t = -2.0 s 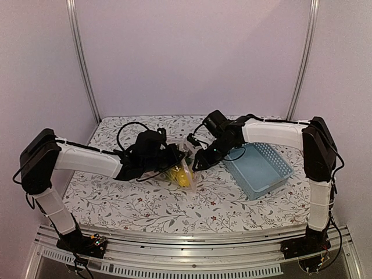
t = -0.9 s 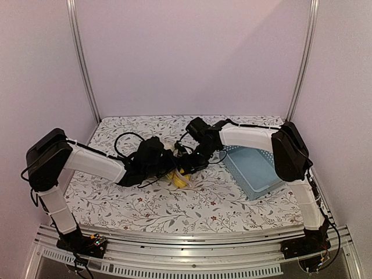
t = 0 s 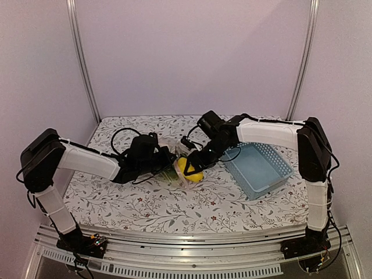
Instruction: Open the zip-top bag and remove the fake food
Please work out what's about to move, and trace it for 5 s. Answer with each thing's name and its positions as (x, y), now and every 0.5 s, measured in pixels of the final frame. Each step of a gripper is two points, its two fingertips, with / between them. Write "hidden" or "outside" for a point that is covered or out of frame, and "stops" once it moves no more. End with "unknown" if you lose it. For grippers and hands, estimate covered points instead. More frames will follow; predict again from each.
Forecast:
clear zip-top bag: (165, 163) (162, 151) (160, 155) (158, 152) (157, 152) (157, 151) (158, 152) (159, 154) (159, 155) (160, 156) (161, 157)
yellow toy squash: (190, 169) (209, 159) (255, 140) (263, 141) (260, 143) (256, 145) (252, 151) (255, 155) (250, 156) (244, 156) (244, 155)
white toy radish with green leaves: (165, 148) (156, 146) (156, 151) (153, 148) (152, 147) (153, 147) (153, 148) (154, 150) stops
round green toy vegetable: (169, 174) (166, 163) (162, 168) (159, 165) (159, 164) (159, 164) (160, 165) (161, 166) (162, 167) (164, 166) (166, 166)
robot's left gripper: (175, 156)/(175, 156) (172, 130)/(172, 130) (171, 140)/(172, 140) (168, 135)/(168, 135) (166, 133)/(166, 133) (167, 133)/(167, 133) (168, 135)/(168, 135) (170, 138)/(170, 138) (172, 137)/(172, 137) (173, 135)/(173, 135) (174, 134)/(174, 134)
robot's right gripper: (186, 174)/(194, 171) (208, 165)/(213, 159) (252, 147)/(258, 139) (261, 147)/(268, 140) (258, 149)/(264, 143) (253, 149)/(260, 144) (241, 155)/(249, 150) (243, 150)/(252, 143) (201, 138)/(205, 134) (174, 150)/(177, 149) (171, 151)/(181, 151)

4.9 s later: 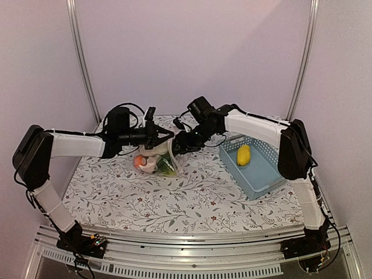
clear zip-top bag: (161, 157) (164, 159) (164, 159) (166, 160) (167, 166) stops
green toy cucumber: (168, 159) (169, 159) (171, 161) (177, 163) (181, 167) (182, 166) (183, 166) (183, 165) (184, 164) (193, 156) (198, 151)
white toy radish with green leaves: (157, 149) (156, 153) (161, 154) (170, 154) (171, 159) (171, 160) (171, 160) (170, 161) (171, 160) (181, 150) (188, 144)
round green toy vegetable: (166, 166) (170, 167) (170, 168) (173, 169) (176, 178) (176, 179) (176, 179) (177, 178) stops
orange toy fruit: (140, 162) (141, 165) (141, 167) (143, 167) (144, 174) (145, 175) (145, 176) stops
robot's left gripper: (173, 135)/(173, 135) (181, 139)/(181, 139) (182, 142)/(182, 142) (179, 141)/(179, 141) stops
robot's right gripper: (172, 152)/(181, 152) (168, 155)/(179, 159) (172, 155)/(176, 157) (183, 153)/(185, 157) (192, 163)/(196, 164) (187, 164)/(190, 164) (192, 153)/(198, 153) (186, 159)/(195, 159) (186, 158)/(191, 158) (190, 141)/(194, 141) (194, 136)/(197, 135)

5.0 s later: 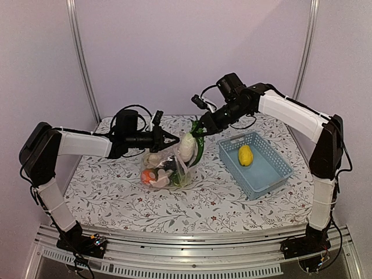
green toy cucumber: (198, 151) (192, 157) (186, 164) (186, 163) (187, 163) (189, 158) (201, 150) (235, 151) (257, 159) (257, 173) (254, 173)
white toy radish with green leaves: (188, 144) (178, 153) (168, 161) stops
round green toy vegetable: (178, 177) (175, 178) (172, 178) stops
robot's right gripper: (194, 136)/(197, 135) (186, 153)/(192, 153) (186, 154)/(192, 154) (190, 144)/(196, 145) (190, 147)/(193, 147) (195, 140)/(195, 140) (203, 124)/(203, 124) (245, 106)/(245, 106) (271, 140)/(271, 140) (260, 129)/(266, 126) (220, 139)/(224, 136)

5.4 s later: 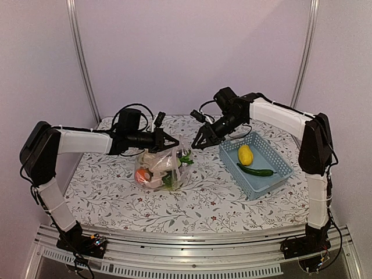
white toy radish with green leaves: (169, 163) (169, 163) (170, 162) (173, 159) (184, 155) (185, 157) (183, 160) (177, 162) (175, 160) (185, 152) (200, 137)
robot's right gripper: (193, 147)/(197, 148) (183, 154)/(192, 157) (183, 156)/(189, 159) (189, 154)/(189, 154) (193, 136)/(194, 136) (190, 145)/(197, 143) (194, 150)/(203, 149) (181, 155)/(191, 156) (177, 155)/(189, 158) (178, 151)/(184, 154) (197, 127)/(203, 128)

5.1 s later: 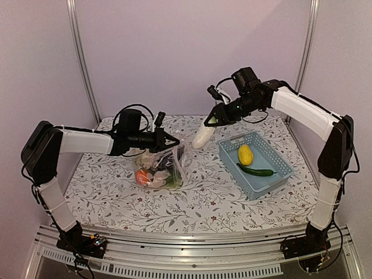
clear zip-top bag: (164, 165) (164, 165) (165, 165) (166, 165) (167, 161) (167, 163) (170, 162) (172, 161) (173, 167) (172, 168) (169, 171)
white toy radish with green leaves: (205, 133) (262, 141) (262, 152) (257, 154) stops
round green toy vegetable: (172, 179) (172, 179) (172, 179) (173, 179) (175, 175) (179, 176) (181, 173) (182, 172) (180, 179) (178, 181) (175, 182)
orange toy fruit: (143, 177) (142, 177) (142, 177) (142, 177) (146, 176) (149, 177) (152, 178) (153, 179) (150, 180) (148, 181) (145, 183)
purple toy eggplant: (167, 161) (167, 162) (167, 163) (168, 162) (171, 157) (173, 158) (174, 155) (174, 153) (174, 160) (172, 163) (169, 164)
robot's left gripper: (179, 143)/(179, 143) (182, 146)/(182, 146) (184, 148)/(184, 148) (184, 148)/(184, 148) (183, 139)/(183, 139) (181, 138)/(181, 138) (179, 135)/(181, 135) (142, 129)/(151, 127) (157, 150)/(161, 150) (152, 174)/(156, 175) (155, 176)/(159, 176)
robot's right gripper: (206, 124)/(212, 124) (258, 134)/(264, 128) (258, 149)/(264, 140) (242, 134)/(250, 128) (197, 142)/(201, 142) (179, 152)/(184, 152) (183, 149)/(190, 147) (182, 149)/(189, 147) (185, 172)/(193, 170) (182, 174)/(187, 172) (172, 179)/(181, 176)

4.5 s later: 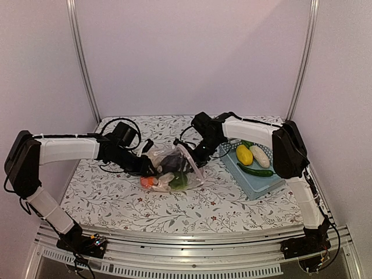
clear zip-top bag: (172, 168) (170, 171) (168, 173) (167, 173) (167, 174) (164, 176) (165, 176) (165, 176) (163, 174) stops
round green toy vegetable: (178, 181) (175, 182) (173, 184) (174, 186) (173, 186) (171, 185) (175, 184) (197, 171) (236, 147) (245, 151) (236, 152)
orange toy fruit: (148, 181) (145, 183) (142, 184) (142, 183) (142, 183) (139, 183) (138, 183) (139, 182) stops
purple toy eggplant: (172, 163) (169, 164) (166, 166) (166, 166) stops
robot's left gripper: (152, 174)/(156, 175) (155, 176)/(159, 176) (155, 177)/(159, 177) (155, 177)/(159, 177) (155, 178)/(158, 178) (155, 179)/(158, 179) (155, 179)/(158, 179) (155, 179)/(158, 179) (155, 142)/(163, 145) (155, 137)/(164, 141) (144, 132)/(154, 134)
robot's right gripper: (182, 174)/(187, 172) (172, 179)/(181, 176) (172, 181)/(178, 179) (183, 175)/(188, 172) (174, 185)/(182, 181) (170, 193)/(179, 186) (175, 192)/(182, 186) (198, 181)/(203, 174) (240, 150)/(247, 145) (243, 154)/(251, 151) (234, 156)/(243, 152)

